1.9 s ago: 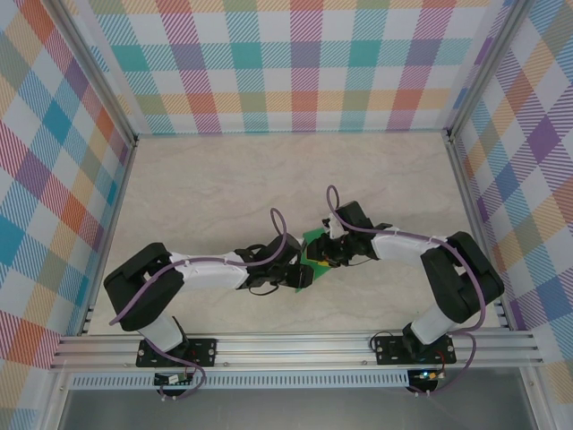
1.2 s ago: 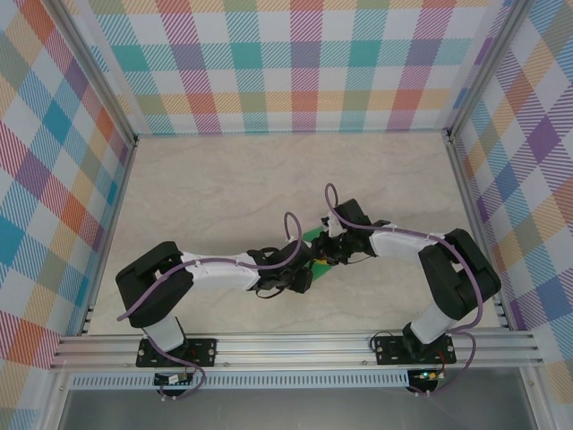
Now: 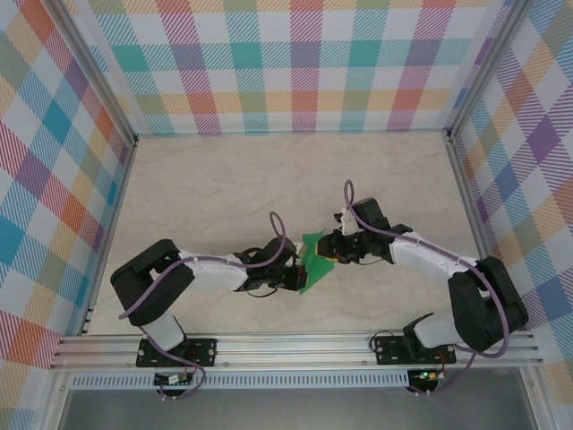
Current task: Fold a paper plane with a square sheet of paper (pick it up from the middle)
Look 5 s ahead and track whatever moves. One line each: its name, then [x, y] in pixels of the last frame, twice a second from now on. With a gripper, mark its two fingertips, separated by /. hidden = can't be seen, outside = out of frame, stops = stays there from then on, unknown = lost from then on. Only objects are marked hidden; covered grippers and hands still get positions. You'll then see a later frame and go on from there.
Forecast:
robot's right gripper: [315, 253]/[321, 255] [307, 258]/[310, 260] [306, 259]/[308, 260] [308, 254]/[311, 255] [305, 258]/[308, 260] stops

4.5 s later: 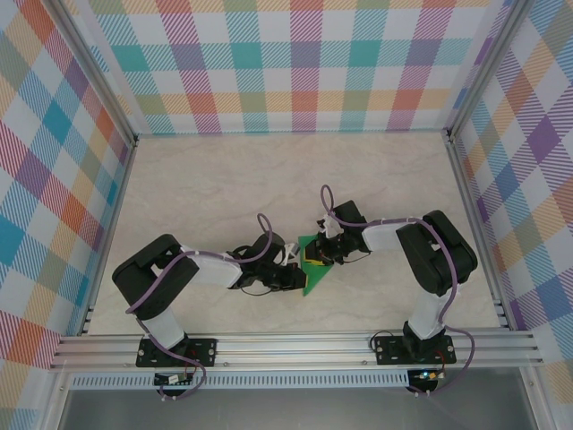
robot's left gripper: [306, 285]/[308, 285] [307, 288]/[307, 288] [297, 287]/[305, 285] [277, 270]/[284, 268] [309, 271]/[313, 270] [309, 279]/[313, 277] [309, 283]/[313, 281] [314, 285]/[318, 284] [308, 292]/[312, 291] [307, 296]/[311, 295] [279, 274]/[285, 272]

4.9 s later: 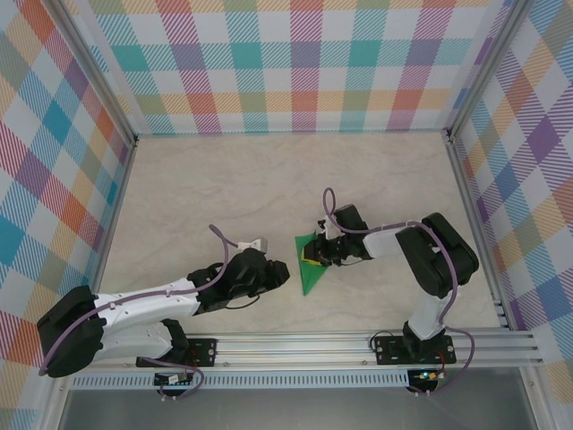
robot's left gripper: [282, 273]/[288, 271] [286, 279]/[291, 277] [300, 272]/[304, 270] [297, 281]/[301, 279] stops
robot's right gripper: [302, 260]/[305, 261] [298, 259]/[301, 261] [298, 258]/[301, 260] [297, 258]/[301, 260] [301, 263]/[305, 264] [299, 267]/[301, 268] [300, 266]/[303, 267] [301, 259]/[305, 260] [305, 254]/[309, 256] [313, 246]/[317, 248] [317, 237]/[321, 239]

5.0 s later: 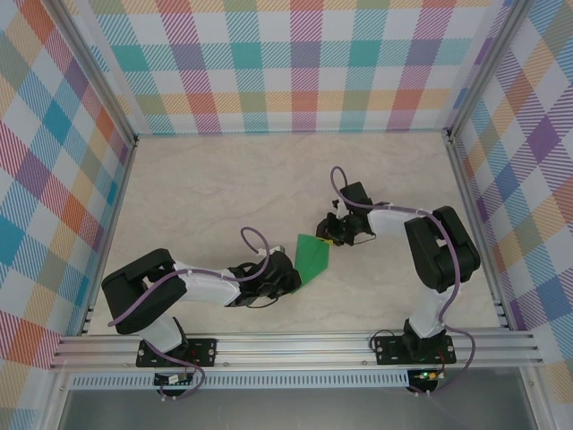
robot's right gripper: [317, 237]/[321, 239] [315, 231]/[320, 233] [305, 243]/[309, 245] [314, 235]/[318, 237] [320, 227]/[325, 230] [307, 252]/[308, 252] [301, 271]/[301, 271] [310, 258]/[311, 258] [313, 243]/[315, 244] [304, 260]/[306, 261] [304, 260]/[305, 261]

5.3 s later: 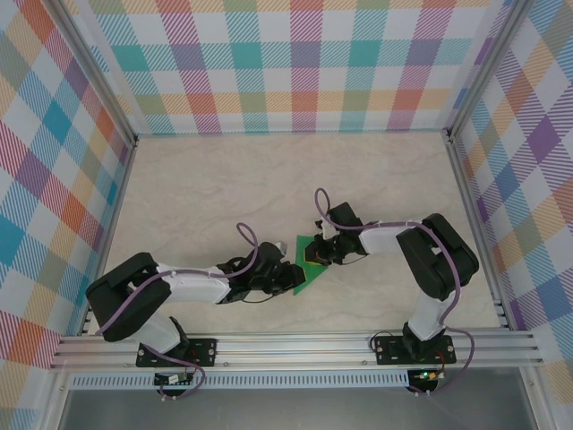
robot's left gripper: [300, 280]/[305, 278] [300, 286]/[304, 284] [299, 290]/[303, 287] [300, 294]/[304, 292] [290, 304]/[295, 302] [285, 277]/[293, 275] stops
robot's right gripper: [304, 260]/[305, 261] [304, 261]/[305, 261] [304, 261]/[305, 261] [304, 261]/[305, 261] [304, 260]/[306, 261] [312, 244]/[322, 247] [318, 263]/[329, 268] [319, 265]/[330, 271] [322, 266]/[329, 271] [323, 266]/[329, 271] [319, 262]/[325, 267]

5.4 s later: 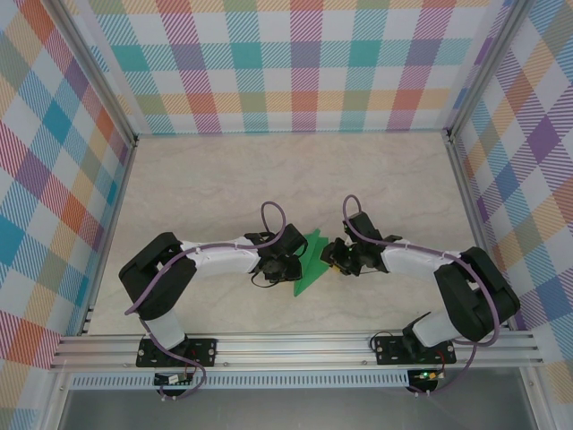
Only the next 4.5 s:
green folded paper: [310, 260] [310, 260] [309, 260] [307, 259] [307, 258] [323, 259] [352, 261] [324, 267] [310, 269] [308, 271]
robot's left gripper: [289, 276]/[296, 275] [289, 276]/[296, 275] [289, 276]/[296, 275] [289, 276]/[296, 275] [289, 276]/[296, 275] [280, 262]/[288, 260] [251, 263]/[260, 259] [238, 266]/[250, 261] [242, 269]/[254, 262] [242, 271]/[255, 265]
robot's right gripper: [322, 259]/[329, 264] [322, 259]/[329, 264] [313, 260]/[321, 265] [308, 254]/[315, 259] [305, 257]/[309, 259] [311, 237]/[313, 238] [346, 243]/[349, 242] [313, 258]/[322, 255] [288, 257]/[310, 253] [287, 262]/[310, 258]

